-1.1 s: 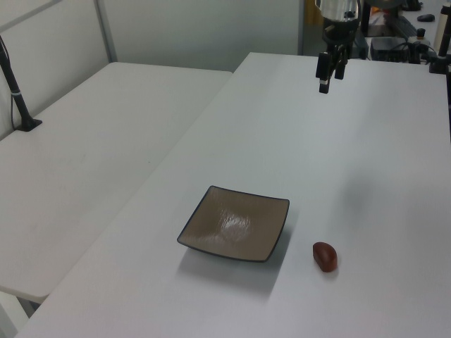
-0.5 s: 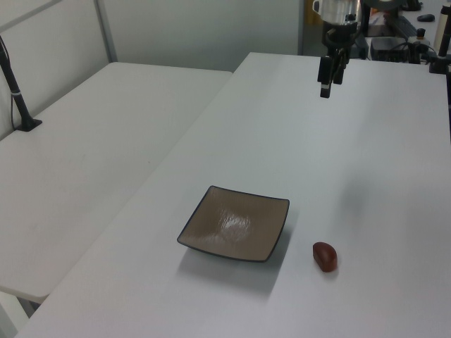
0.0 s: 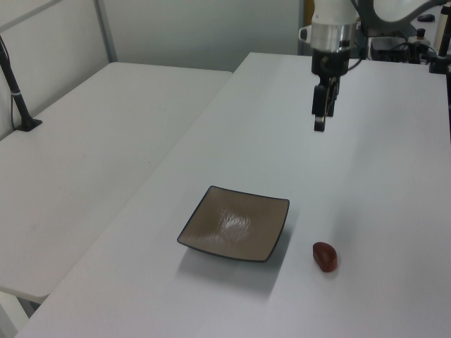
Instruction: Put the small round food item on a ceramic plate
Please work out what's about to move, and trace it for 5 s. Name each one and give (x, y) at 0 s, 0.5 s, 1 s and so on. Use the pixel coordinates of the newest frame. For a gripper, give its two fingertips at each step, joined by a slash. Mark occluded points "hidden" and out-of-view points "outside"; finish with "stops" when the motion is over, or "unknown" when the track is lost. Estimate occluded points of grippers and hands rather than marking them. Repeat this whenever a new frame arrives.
small dark red round food item: (325, 257) (325, 257) (325, 257) (325, 258) (324, 260) (314, 255) (285, 227) (254, 214) (232, 225) (225, 231) (224, 232)
gripper: (329, 119)/(321, 133) (331, 171)/(324, 190) (333, 209)/(311, 227) (333, 241)/(311, 264) (331, 265)/(315, 284) (318, 265)/(311, 273) (291, 235)/(282, 243) (254, 218)/(242, 224) (252, 211)/(227, 220) (264, 195)/(238, 208) (318, 154)/(312, 178)

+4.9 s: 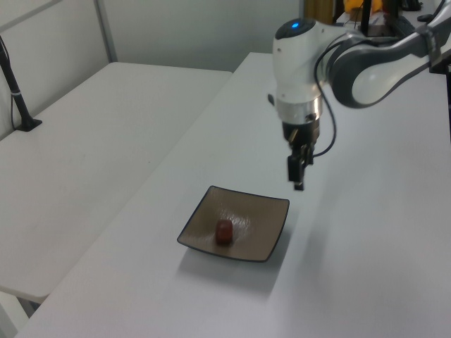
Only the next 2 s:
gripper: (309, 169)/(299, 194) (344, 100)/(335, 116) (353, 81)/(342, 92) (343, 81)/(331, 92) (342, 77)/(331, 91)

